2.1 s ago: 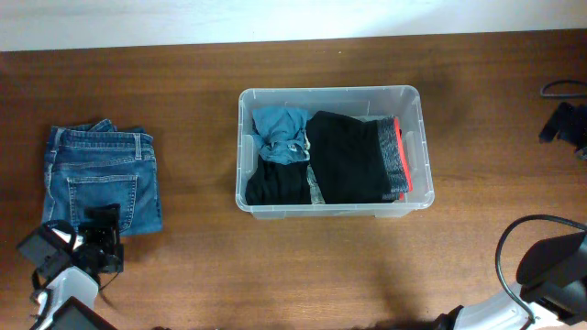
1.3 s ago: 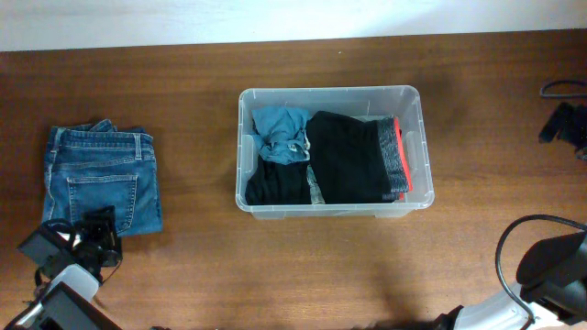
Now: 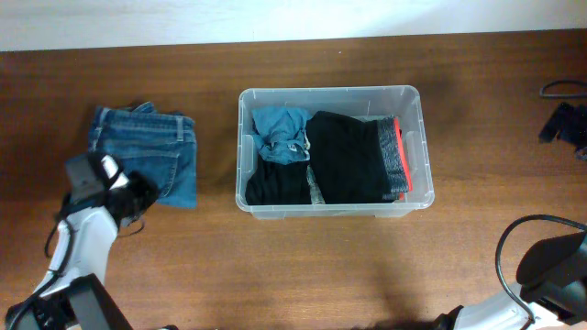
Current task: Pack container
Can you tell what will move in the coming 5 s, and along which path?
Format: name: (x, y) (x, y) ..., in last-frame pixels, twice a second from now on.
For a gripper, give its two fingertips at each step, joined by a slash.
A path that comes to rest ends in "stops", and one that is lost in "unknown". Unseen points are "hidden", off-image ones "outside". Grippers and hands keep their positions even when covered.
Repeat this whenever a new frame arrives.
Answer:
folded blue jeans: (142, 155) (145, 161) (147, 164) (147, 165) (147, 165) (149, 163) (147, 137) (145, 104) (164, 68) (326, 14) (380, 57)
robot's left gripper: (149, 189)/(153, 185) (145, 199)/(149, 194) (132, 222)/(154, 187) (134, 223)/(146, 188) (139, 203)/(139, 201) (136, 190)/(137, 187) (120, 165)/(121, 162) (91, 120)/(93, 118) (142, 45)/(144, 45) outside (378, 48)/(378, 50)

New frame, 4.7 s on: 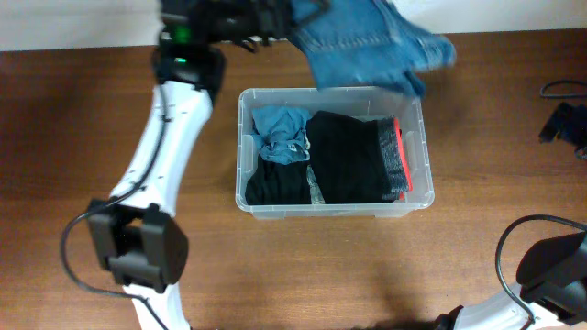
folded blue jeans: (365, 39) (387, 66) (405, 86) (416, 91) (403, 107) (386, 116) (364, 125) (341, 135) (324, 142) (319, 145) (316, 147)
robot's left gripper: (330, 10)/(331, 11) (386, 58)/(386, 60) (389, 63)/(389, 66) (401, 75)/(401, 79) (387, 93)/(388, 95) (358, 94)/(359, 94) (329, 121)/(331, 122) (306, 121)/(310, 122) (287, 125)/(297, 128) (256, 122)/(280, 127) (261, 128)/(261, 128)

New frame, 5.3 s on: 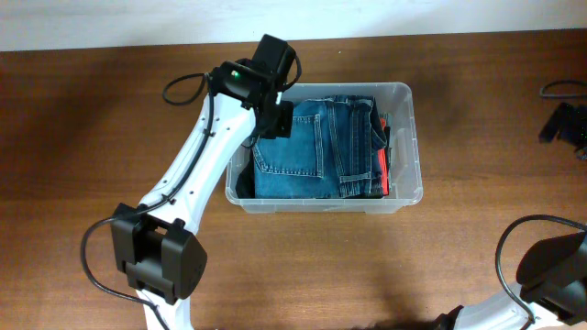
robot's left gripper: (271, 126)/(271, 126) (269, 136)/(269, 136) (274, 135)/(274, 135) (336, 97)/(338, 97) (360, 139)/(362, 140) (328, 104)/(330, 104) (287, 120)/(290, 120) (277, 89)/(281, 89) (129, 80)/(179, 61) (118, 84)/(169, 64) (118, 84)/(169, 64)
robot's right gripper: (542, 139)/outside (542, 139)/outside (542, 139)/outside (542, 139)/outside (542, 139)/outside (542, 139)/outside (542, 139)/outside (542, 139)/outside (542, 139)/outside (540, 139)/outside (422, 118)/(474, 119)

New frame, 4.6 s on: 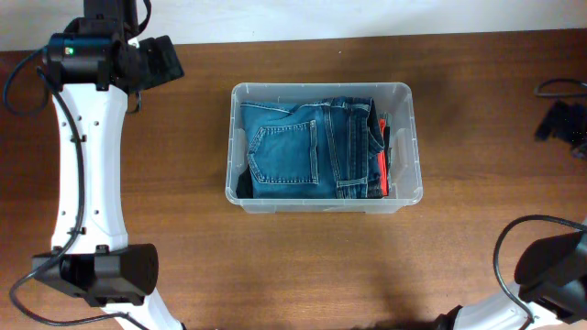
robot's right gripper: (533, 136)/(582, 161) (384, 129)/(436, 119) (379, 193)/(434, 151) (436, 226)/(499, 203) (417, 197)/(475, 180) (415, 194)/(471, 181) (408, 194)/(460, 184) (403, 203)/(451, 195) stops

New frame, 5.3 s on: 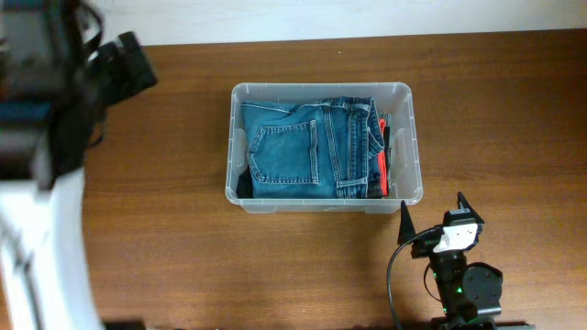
robot's left gripper: (77, 85)/(138, 58) (31, 277)/(106, 245) (94, 251)/(150, 231) (129, 205)/(177, 197) (137, 202)/(191, 202) (147, 205)/(199, 205) (152, 209)/(203, 210) stops

